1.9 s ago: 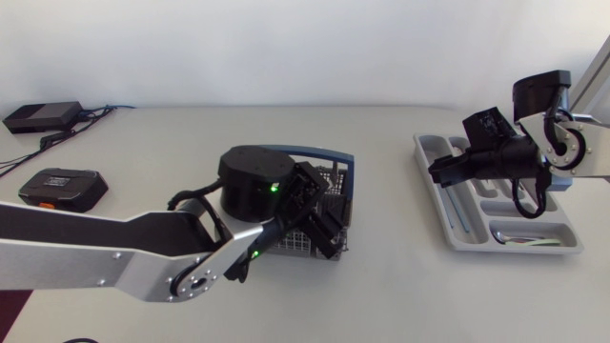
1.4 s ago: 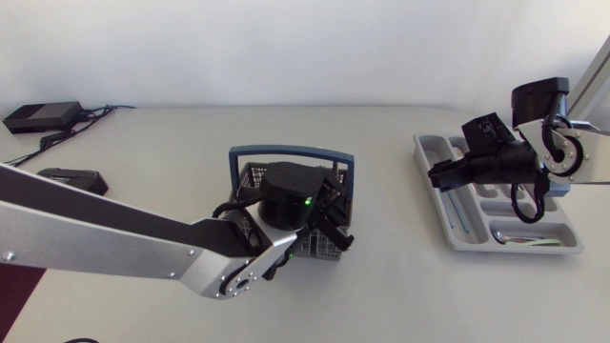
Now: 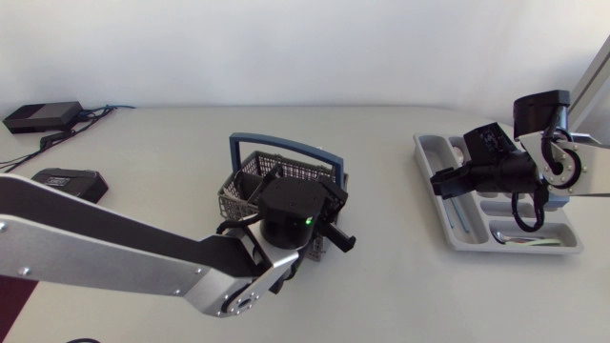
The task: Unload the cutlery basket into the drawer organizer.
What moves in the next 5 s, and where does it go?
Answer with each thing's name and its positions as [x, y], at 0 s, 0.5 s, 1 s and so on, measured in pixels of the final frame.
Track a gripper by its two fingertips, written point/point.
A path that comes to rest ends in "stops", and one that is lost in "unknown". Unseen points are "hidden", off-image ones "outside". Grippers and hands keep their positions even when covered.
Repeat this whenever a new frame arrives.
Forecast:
robot's left gripper: [333, 181]/[334, 181] [318, 186]/[318, 186] [305, 182]/[309, 186] [284, 162]/[315, 195] [286, 185]/[315, 229] [219, 175]/[251, 203] [184, 146]/[213, 163] [215, 152]/[231, 164] [227, 169]/[236, 177] [231, 162]/[240, 170] [237, 169]/[243, 175]
robot's right gripper: [429, 183]/[454, 175] [430, 187]/[455, 179] [430, 183]/[456, 175] [407, 189]/[431, 178] [398, 193]/[421, 181] [368, 177]/[391, 163] [358, 183]/[380, 170] [357, 185]/[379, 172] [358, 188]/[380, 175] stops

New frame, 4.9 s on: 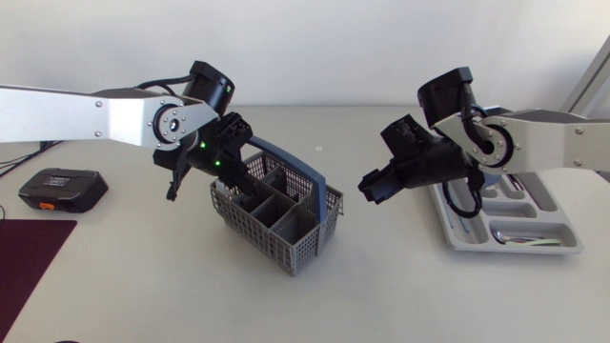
small metal spoon: hidden hidden hidden hidden hidden [310, 171] [314, 170] [319, 167] [326, 165] [368, 172] [437, 185]
robot's left gripper: [236, 168]/[242, 174] [239, 171]/[242, 174] [234, 176]/[234, 176] [213, 130]/[214, 130] [238, 104]/[239, 105] [286, 136]/[287, 136] [295, 131]/[296, 131] [298, 132]/[299, 132] [291, 132]/[306, 133] [211, 65]/[249, 60] [195, 131]/[233, 144]
robot's right gripper: [358, 191]/[380, 178] [359, 194]/[381, 181] [360, 196]/[382, 183] [365, 195]/[387, 181] [368, 176]/[393, 157] [328, 172]/[353, 147] [308, 174]/[329, 153] [305, 167]/[313, 160] [308, 165]/[308, 164] [353, 170]/[353, 170] [440, 194]/[440, 194]

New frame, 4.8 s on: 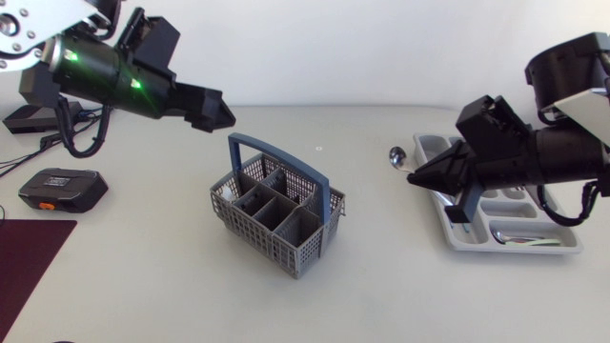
small metal spoon: [422, 178] [460, 194] [498, 210] [537, 226] [530, 235] stops
white plastic spoon: [236, 201] [236, 201] [236, 201] [236, 201] [236, 201] hidden hidden hidden hidden hidden [234, 174]
robot's left gripper: [199, 112]/[237, 123] [195, 143]/[233, 157] [198, 155]/[236, 168] [197, 161]/[236, 172] [204, 170]/[244, 183] [207, 185]/[234, 194] [221, 187]/[233, 191] [224, 193]/[231, 195] [223, 190]/[225, 191] [207, 160]/[208, 161] [197, 152]/[199, 153]
robot's right gripper: [407, 182]/[407, 181] [472, 220]/[472, 220] [517, 230]/[517, 230] [523, 230]/[523, 229] [522, 243]/[522, 229] [526, 240]/[528, 214] [527, 242]/[532, 206] [527, 242]/[534, 204] [523, 245]/[531, 205] [515, 237]/[523, 194] [485, 224]/[498, 177]

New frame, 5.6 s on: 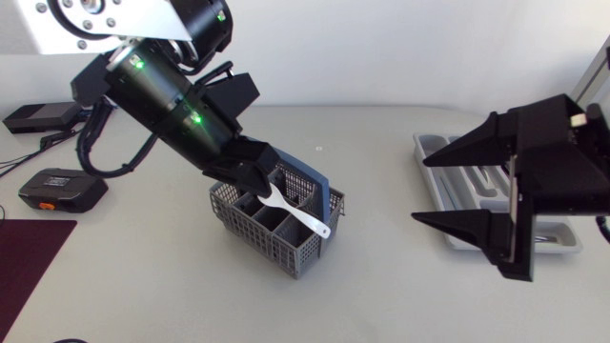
white plastic spoon: [292, 211] [330, 207] [338, 201] [342, 197] [349, 202] [406, 210] [496, 215] [527, 222] [528, 227] [530, 232] [531, 234]
robot's left gripper: [267, 196]/[269, 196] [305, 193]/[307, 193] [314, 187]/[315, 187] [316, 185]/[318, 186] [304, 182]/[331, 183] [269, 143]/[307, 134] [228, 155]/[262, 155] [202, 170]/[236, 174] [190, 174]/[225, 183] [183, 186]/[218, 200] [178, 196]/[212, 214]
robot's right gripper: [410, 221]/[422, 165] [343, 214]/[354, 181] [327, 209]/[335, 187] [326, 200]/[329, 194] [330, 209]/[330, 208] [393, 207]/[393, 206] [482, 226]/[482, 225] [522, 222]/[522, 222] [525, 233]/[525, 233] [520, 238]/[519, 228] [509, 216]/[509, 195]

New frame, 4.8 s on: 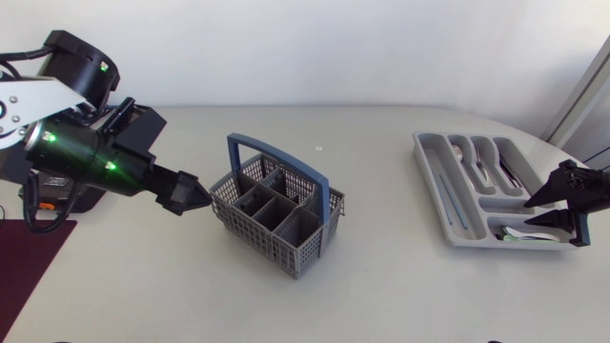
gray cutlery basket with blue handle: [277, 211] [277, 211] [277, 211] [277, 213] [277, 218] [277, 223] stops
robot's left gripper: [178, 187]/[213, 203] [188, 205]/[220, 226] [205, 218]/[221, 229] [217, 213]/[220, 215] [230, 193]/[232, 194] [255, 180]/[257, 181] [218, 169]/[233, 178] [192, 178]/[218, 207] [202, 203]/[226, 244] [210, 216]/[231, 262] [223, 221]/[242, 270]
robot's right gripper: [522, 226]/[521, 209] [447, 199]/[451, 178] [372, 195]/[374, 190] [343, 194]/[343, 194] [334, 215]/[334, 215] [318, 252]/[318, 252] [325, 243]/[330, 226] [294, 241]/[301, 210] [275, 246]/[280, 218] [273, 230]/[273, 226] [284, 221]/[284, 220]

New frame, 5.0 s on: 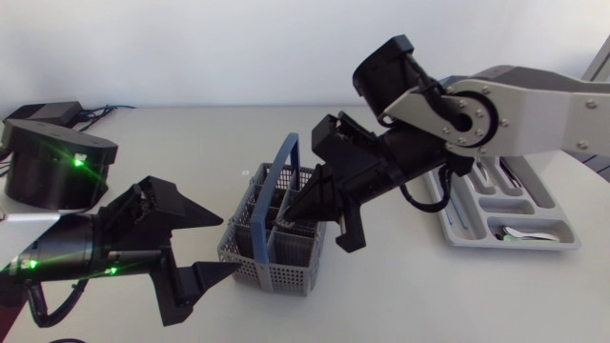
gray cutlery basket with blue handle: [276, 225] [276, 225] [286, 227] [297, 229] [308, 231] [312, 225] [314, 218] stops
metal fork: [285, 223] [307, 199] [338, 204] [371, 216] [403, 227] [415, 229] [421, 228] [421, 239] [409, 267] [398, 289] [397, 291]
robot's left gripper: [223, 221]/[242, 270] [240, 212]/[260, 261] [277, 191]/[295, 242] [307, 199]/[320, 256] [286, 172]/[304, 243] [317, 242]/[323, 289] [320, 236]/[325, 260] [311, 226]/[317, 251] [332, 266]/[334, 298] [334, 276]/[336, 309] [338, 289]/[338, 299]
robot's right gripper: [284, 221]/[284, 220] [323, 187]/[323, 187] [395, 187]/[395, 187] [446, 215]/[446, 215] [466, 228]/[466, 228] [473, 229]/[473, 229] [486, 229]/[486, 229] [481, 269]/[481, 269] [459, 305]/[459, 305] [451, 297]/[451, 297] [449, 297]/[449, 297]

